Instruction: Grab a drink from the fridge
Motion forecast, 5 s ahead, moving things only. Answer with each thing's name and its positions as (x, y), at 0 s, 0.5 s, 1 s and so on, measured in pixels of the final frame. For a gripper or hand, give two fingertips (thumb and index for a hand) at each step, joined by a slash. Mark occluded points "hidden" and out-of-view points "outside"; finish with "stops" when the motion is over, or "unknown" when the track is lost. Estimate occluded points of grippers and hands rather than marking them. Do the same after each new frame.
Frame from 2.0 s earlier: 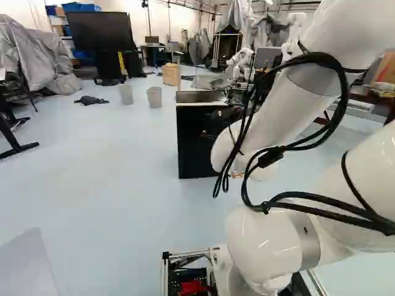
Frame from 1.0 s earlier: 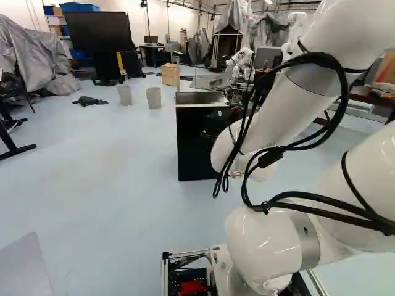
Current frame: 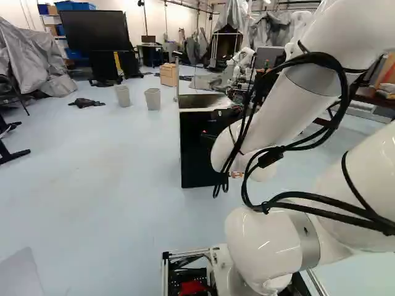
black mini fridge door: (209, 150) (212, 152) (216, 154) (220, 157) (224, 158) stops
robot gripper: (217, 128)/(246, 127) (217, 128)/(246, 127) (217, 128)/(246, 127) (217, 128)/(246, 127) (217, 128)/(246, 127) (217, 128)/(246, 127) (219, 125)/(247, 127) (226, 124)/(250, 129) (237, 125)/(256, 135) (241, 128)/(257, 140) (240, 132)/(253, 144)

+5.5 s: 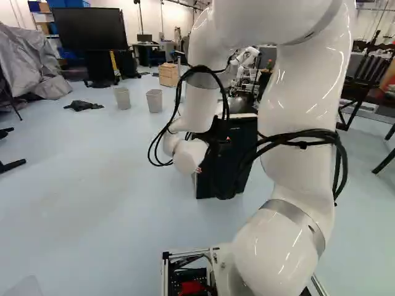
robot gripper: (239, 136)/(250, 149) (228, 135)/(239, 148) (217, 134)/(227, 147) (209, 131)/(219, 142) (205, 127)/(214, 138) (204, 125)/(212, 136) (204, 124)/(212, 134) stops

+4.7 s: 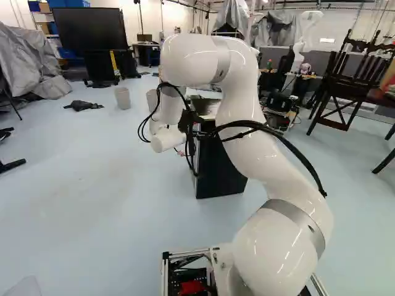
black mini fridge door: (225, 158) (225, 158) (225, 158) (226, 159) (227, 162) (227, 163) (228, 165) (230, 166) (231, 168) (234, 171) (239, 173)
robot gripper: (204, 123)/(212, 133) (207, 124)/(212, 131) (209, 125)/(212, 129) (210, 128)/(213, 131) (213, 132)/(216, 135) (215, 137)/(218, 140) (219, 140)/(221, 143) (223, 142)/(226, 145) (230, 145)/(232, 148) (238, 149)/(241, 152) (248, 153)/(250, 157)

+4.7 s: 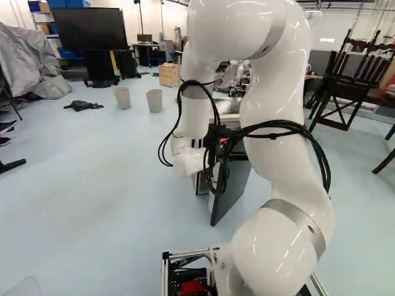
black mini fridge door: (236, 172) (242, 174) (247, 176) (254, 178) (261, 178) (268, 178) (275, 178) (280, 177) (284, 176) stops
robot gripper: (242, 151)/(244, 154) (252, 155)/(254, 158) (261, 159)/(263, 162) (272, 162)/(273, 165) (282, 161)/(283, 165) (286, 155)/(288, 159) (291, 149)/(292, 152) (295, 143)/(296, 147) (298, 139)/(300, 143) (297, 140)/(298, 145) (295, 142)/(297, 146)

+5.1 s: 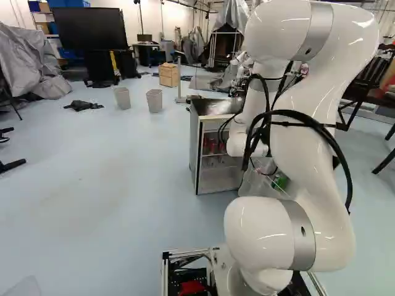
white game controller: hidden hidden hidden hidden hidden hidden hidden hidden (9, 208) (6, 260) hidden
robot gripper: (294, 142)/(297, 147) (286, 138)/(291, 144) (275, 135)/(283, 141) (260, 133)/(273, 138) (240, 134)/(255, 136) (225, 137)/(244, 137) (219, 140)/(238, 138) (217, 142)/(236, 139) (216, 144)/(235, 140) (216, 147)/(234, 143) (214, 152)/(232, 146)
hand on the right: outside outside outside outside outside outside outside outside (37, 232)/(35, 212) (30, 270)/(22, 252) outside

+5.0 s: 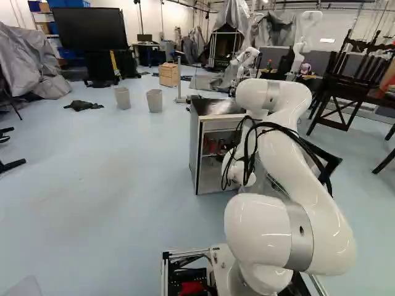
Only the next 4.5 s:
robot gripper: (214, 151)/(233, 146) (212, 157)/(227, 151) (210, 160)/(224, 153) (210, 158)/(224, 151) (209, 155)/(223, 149) (207, 154)/(221, 148) (206, 153)/(220, 148) stops
hand on the right: outside (15, 295)/(1, 285) (8, 295)/(0, 287) (3, 295)/(0, 291) outside outside outside outside outside outside

